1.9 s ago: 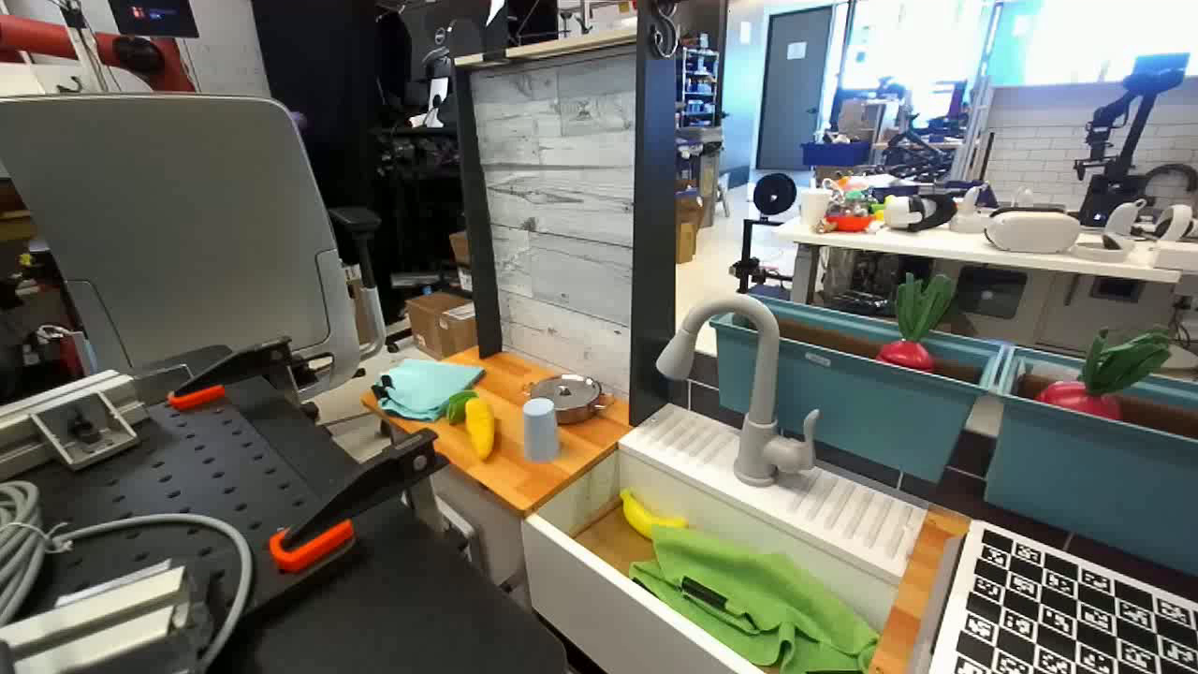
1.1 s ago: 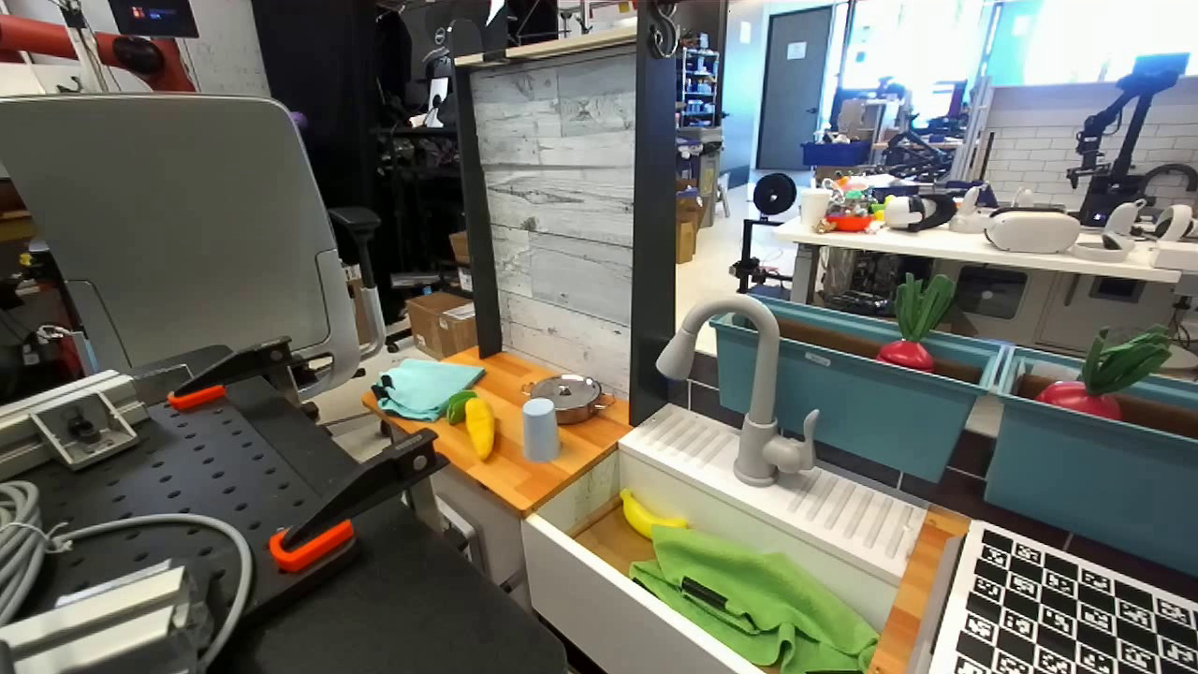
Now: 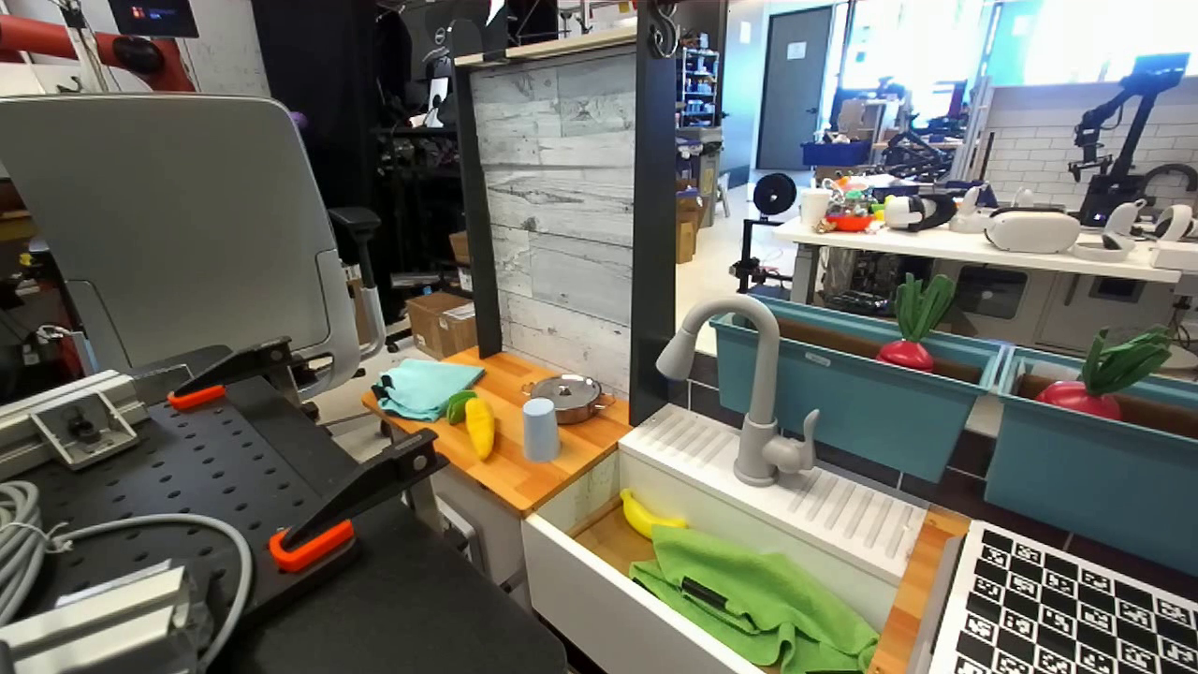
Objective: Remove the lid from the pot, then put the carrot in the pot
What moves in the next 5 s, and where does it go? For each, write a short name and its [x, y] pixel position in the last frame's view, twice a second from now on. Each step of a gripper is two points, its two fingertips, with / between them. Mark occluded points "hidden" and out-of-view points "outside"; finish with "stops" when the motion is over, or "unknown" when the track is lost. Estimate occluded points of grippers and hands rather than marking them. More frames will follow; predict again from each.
gripper: outside outside outside outside outside outside outside [377, 58]/[331, 68] [438, 187]/[392, 179] [495, 264]/[458, 240] [535, 325]/[504, 297]

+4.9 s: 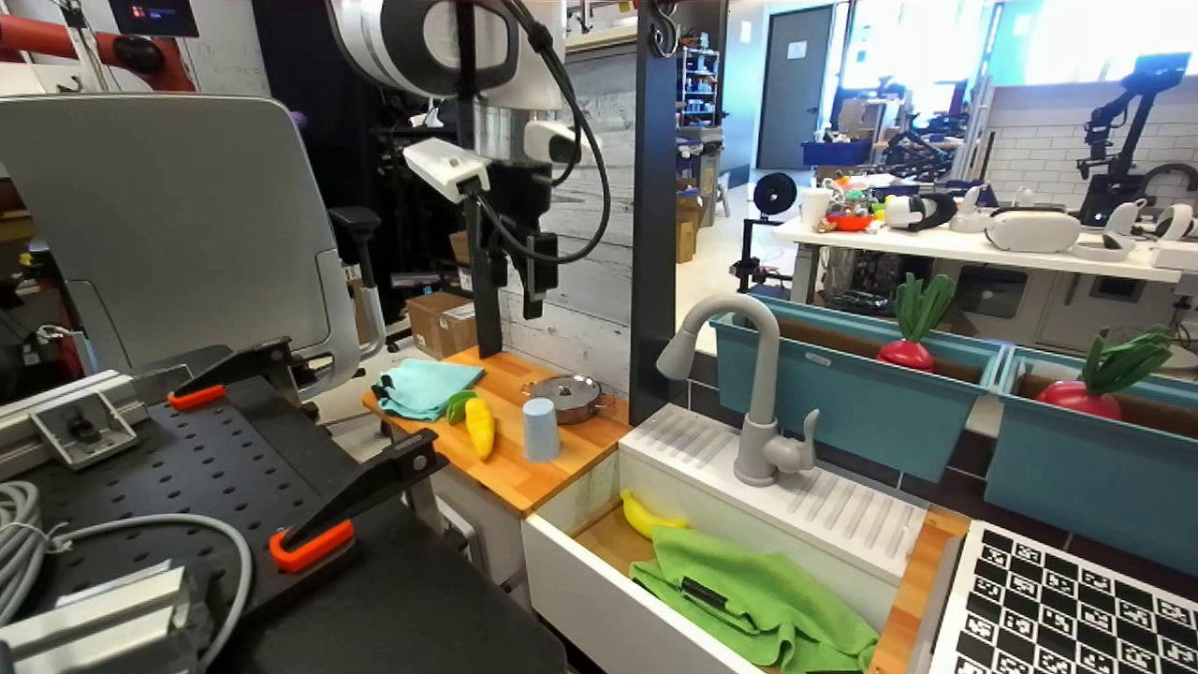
steel pot lid: [565, 391] [565, 391] [565, 391] [565, 391] [568, 392] [571, 393] [556, 381] [516, 365] [494, 364] [486, 371] [486, 376]
gripper: [531, 317]/[499, 289] [557, 372]/[534, 341] [566, 395]/[548, 364] [567, 402]/[552, 375] [568, 401]/[562, 390] [568, 397]/[565, 391] [557, 385]/[553, 379] [516, 364]/[511, 360] [483, 360]/[477, 357] [485, 369]/[479, 367] [495, 374]/[474, 367]

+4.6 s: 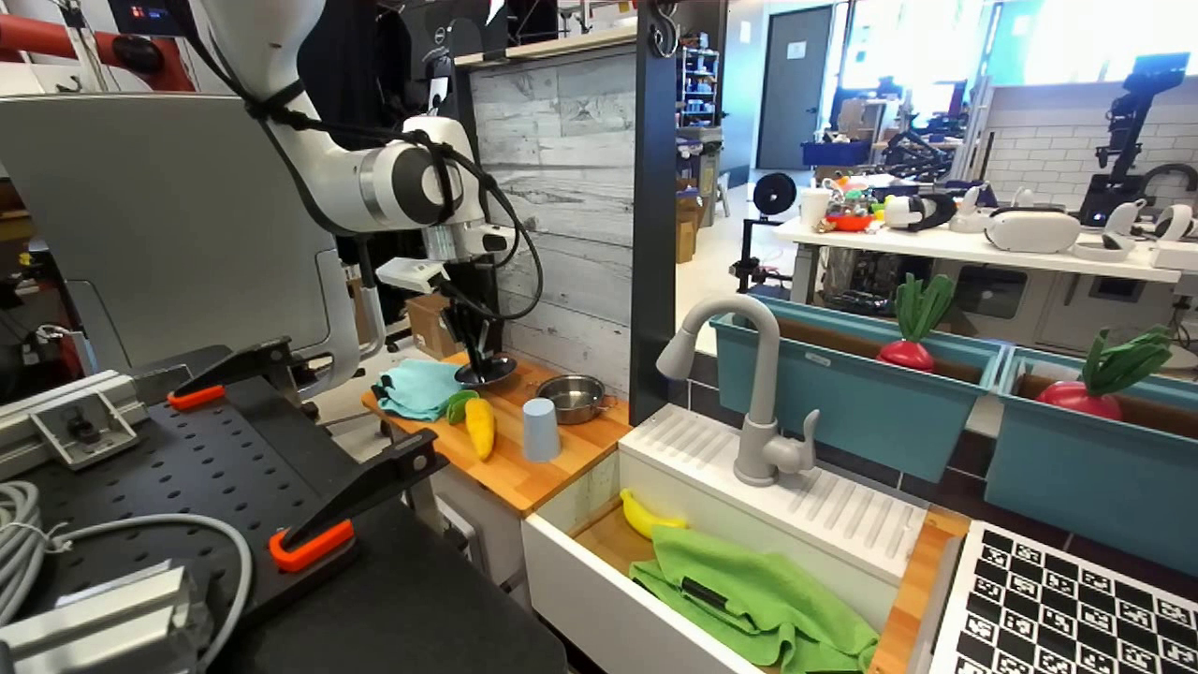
toy carrot with green leaves: [475, 423] [475, 423] [475, 423] [475, 423] [475, 423] [475, 423] [476, 422] [483, 417] [484, 413] [485, 408] [482, 400]
gripper: [487, 371]/[479, 368] [497, 373]/[472, 365] [498, 379]/[460, 373] [515, 380]/[463, 383] [522, 394]/[462, 403] [512, 407]/[447, 421] [502, 421]/[469, 430] [498, 415]/[485, 418] [521, 402]/[474, 416] [522, 406]/[476, 421] [503, 421]/[491, 425]

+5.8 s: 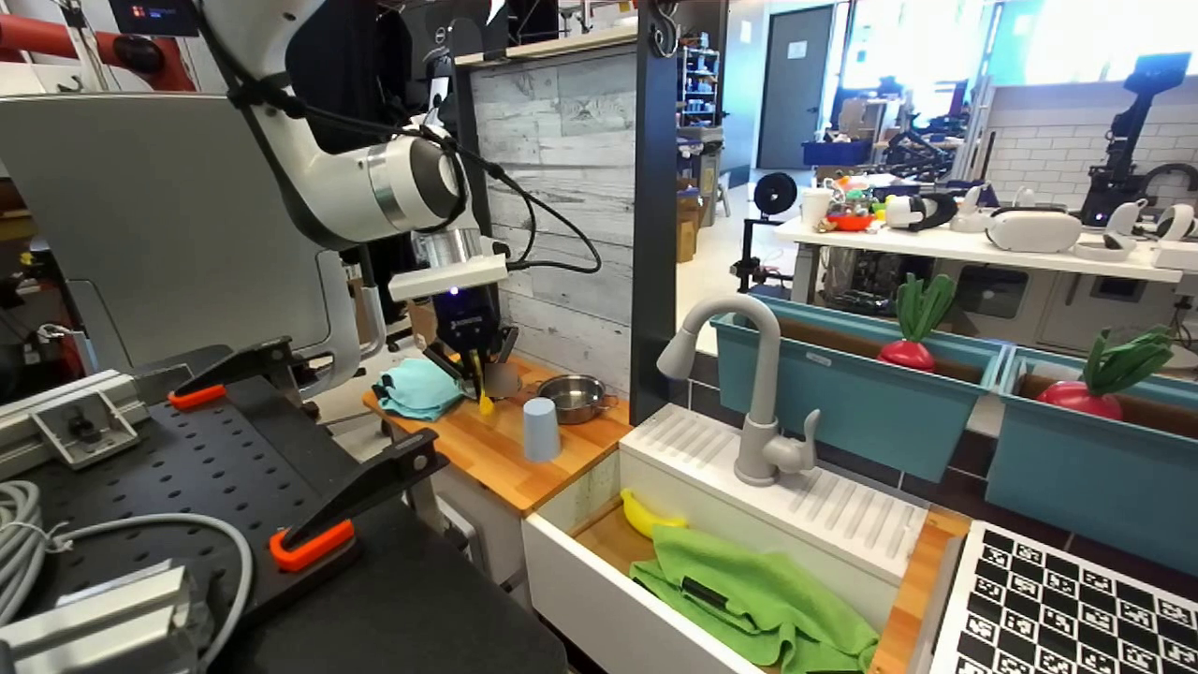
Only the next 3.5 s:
toy carrot with green leaves: [477, 386] [495, 361] [533, 354] [547, 368] [560, 382] [570, 394] stops
gripper: [490, 401]/[485, 402] [504, 372]/[498, 373] [541, 362]/[535, 362] [562, 380]/[557, 379] [559, 405]/[554, 404] [566, 412]/[540, 406] [577, 407]/[528, 396] [573, 377]/[523, 369]

